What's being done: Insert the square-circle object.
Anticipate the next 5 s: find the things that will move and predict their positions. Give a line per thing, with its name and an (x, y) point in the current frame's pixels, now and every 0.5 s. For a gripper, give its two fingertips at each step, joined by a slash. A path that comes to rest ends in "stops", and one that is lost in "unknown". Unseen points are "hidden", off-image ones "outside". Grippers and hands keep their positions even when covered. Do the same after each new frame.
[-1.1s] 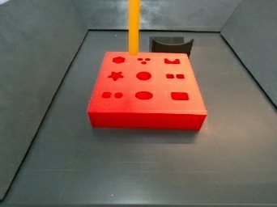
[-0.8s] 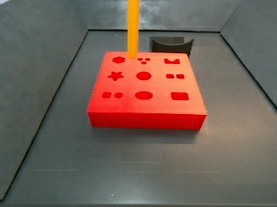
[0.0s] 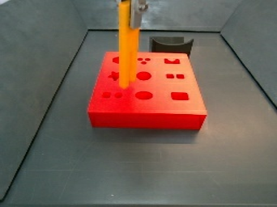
yellow two-pronged square-circle peg: (129, 44) (129, 45) (131, 44) (119, 46) (112, 50) (106, 51) (105, 54) (103, 59) (106, 60) stops
gripper: (139, 27)/(121, 21) (136, 29)/(124, 21) (132, 28)/(127, 19) (115, 32)/(118, 23) (109, 35)/(113, 26) (99, 35)/(104, 27) (98, 38)/(104, 29) (96, 45)/(102, 35) (101, 45)/(106, 36) stops

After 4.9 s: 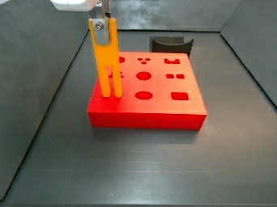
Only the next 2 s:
yellow two-pronged square-circle peg: (108, 60) (107, 61) (108, 68) (110, 79) (112, 85)
gripper: (102, 45)/(107, 36) (102, 46)/(105, 37) (101, 50)/(104, 41) (107, 68)/(110, 57) (107, 75)/(111, 63)

